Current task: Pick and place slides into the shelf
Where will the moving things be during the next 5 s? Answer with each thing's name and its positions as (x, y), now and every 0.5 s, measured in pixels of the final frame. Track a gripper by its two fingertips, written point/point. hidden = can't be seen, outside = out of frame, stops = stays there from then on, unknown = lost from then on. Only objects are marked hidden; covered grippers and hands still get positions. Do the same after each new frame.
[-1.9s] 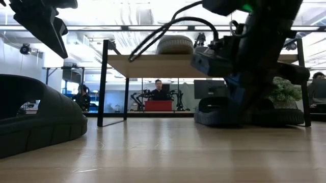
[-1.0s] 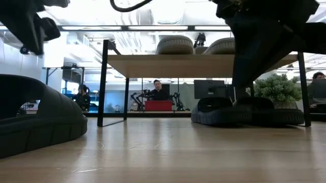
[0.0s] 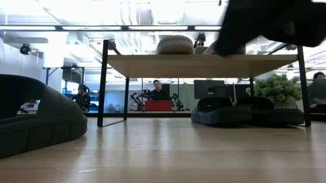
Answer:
robot's right gripper: (199, 30)/(199, 30) outside outside outside outside/(56, 2) (41, 8)/(65, 24) outside (7, 11)/(39, 29) outside/(30, 49) (7, 43)/(39, 48) (16, 55)/(45, 55)

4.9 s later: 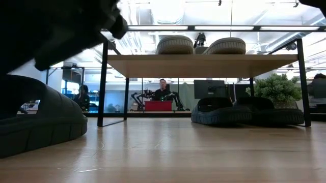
dark grey slide sandal: (35, 116) (35, 116) (37, 113) (157, 75) (168, 88) (163, 108) (153, 118) (154, 118) (161, 116) (169, 115) (176, 114)
robot's right gripper: (10, 46)/(42, 48) (33, 71)/(57, 67) (66, 76)/(67, 76) (153, 59)/(153, 59) (174, 70)/(174, 70) (189, 89)/(194, 85) (176, 66)/(186, 63) (166, 25)/(172, 29) (95, 83)/(95, 83) (122, 116)/(122, 116) (151, 113)/(151, 113)

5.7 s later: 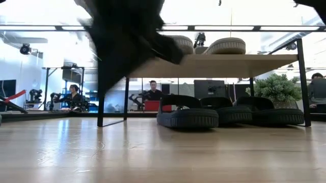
dark grey slide sandal: hidden hidden hidden hidden (7, 118) (19, 114) (32, 115) (42, 115) (41, 115) (38, 118) (37, 118)
robot's right gripper: (93, 75)/(93, 75) (69, 46)/(69, 46) (88, 44)/(88, 44) (87, 44)/(90, 46) (20, 12)/(59, 35) (9, 7)/(50, 29) (14, 26)/(48, 38) (27, 41)/(56, 48) (38, 62)/(65, 64) (54, 67)/(75, 65) (59, 68)/(69, 67)

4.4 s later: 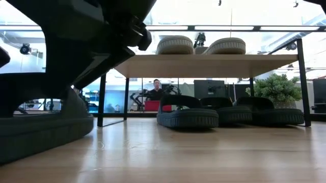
dark grey slide sandal: (38, 118) (37, 118) (45, 102) (119, 83) (131, 88) (123, 99) (128, 113) (114, 121) (109, 122) (111, 119) (115, 118)
robot's right gripper: (54, 68)/(76, 66) (57, 67)/(69, 66) (77, 70)/(77, 70) (129, 58)/(129, 58) (149, 57)/(149, 57) (148, 76)/(149, 76) (145, 87)/(157, 83) (135, 93)/(155, 95) (130, 74)/(145, 78) (75, 46)/(112, 64) (89, 114)/(102, 116)

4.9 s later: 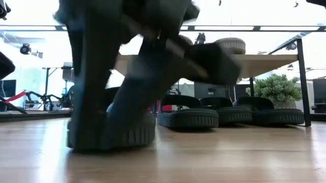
dark grey slide sandal: (187, 113) (187, 113) (187, 113) (187, 113) (187, 113) (185, 113) (177, 112) stops
dark grey slide sandal: (112, 119) (127, 113) (132, 112) stops
robot's right gripper: (79, 104)/(96, 108) (103, 110)/(111, 111) (111, 107)/(118, 107) (109, 103)/(115, 103) (172, 87)/(179, 86) (190, 112)/(196, 110) (165, 108)/(170, 106) (164, 86)/(170, 85) outside outside outside

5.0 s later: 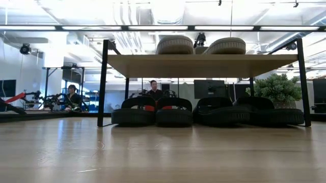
robot's left gripper: outside outside (97, 0)/outside outside outside (72, 24)/(68, 19) (74, 44)/(70, 39) (75, 49)/(73, 45) stops
robot's right gripper: outside outside outside outside outside outside outside/(268, 2) (269, 3)/(267, 6) stops

